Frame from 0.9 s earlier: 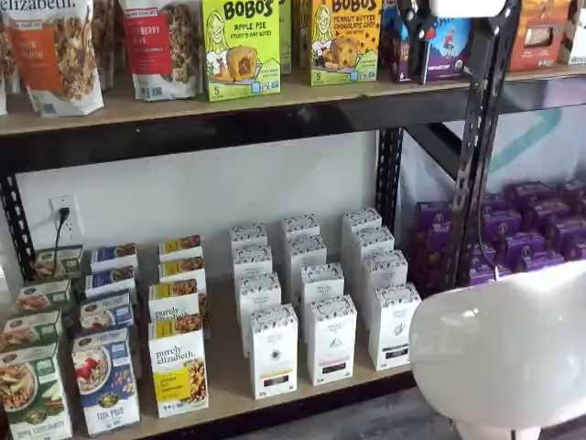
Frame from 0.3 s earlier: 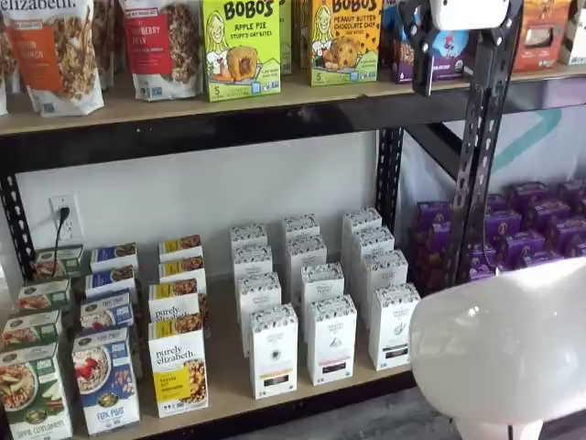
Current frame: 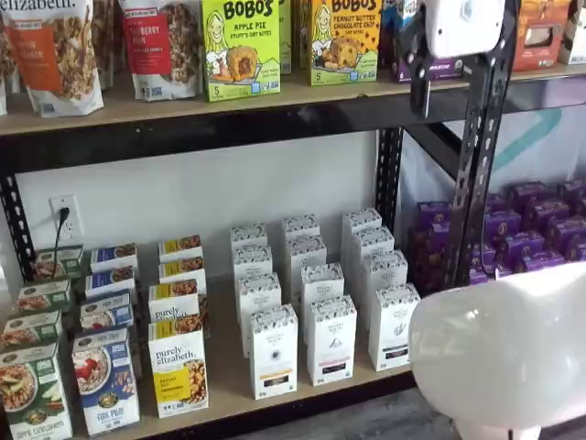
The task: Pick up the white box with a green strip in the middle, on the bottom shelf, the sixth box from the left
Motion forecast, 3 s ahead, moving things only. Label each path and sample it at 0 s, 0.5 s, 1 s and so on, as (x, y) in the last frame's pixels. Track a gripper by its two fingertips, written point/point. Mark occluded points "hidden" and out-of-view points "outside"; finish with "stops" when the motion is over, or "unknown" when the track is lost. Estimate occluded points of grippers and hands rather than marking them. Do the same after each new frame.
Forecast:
black two-finger gripper: (423, 116)/(485, 121) (407, 180)/(462, 186) (404, 238)/(455, 246) (401, 268)/(449, 274) (397, 289)/(443, 293) (391, 297)/(436, 298) (386, 305)/(429, 303)

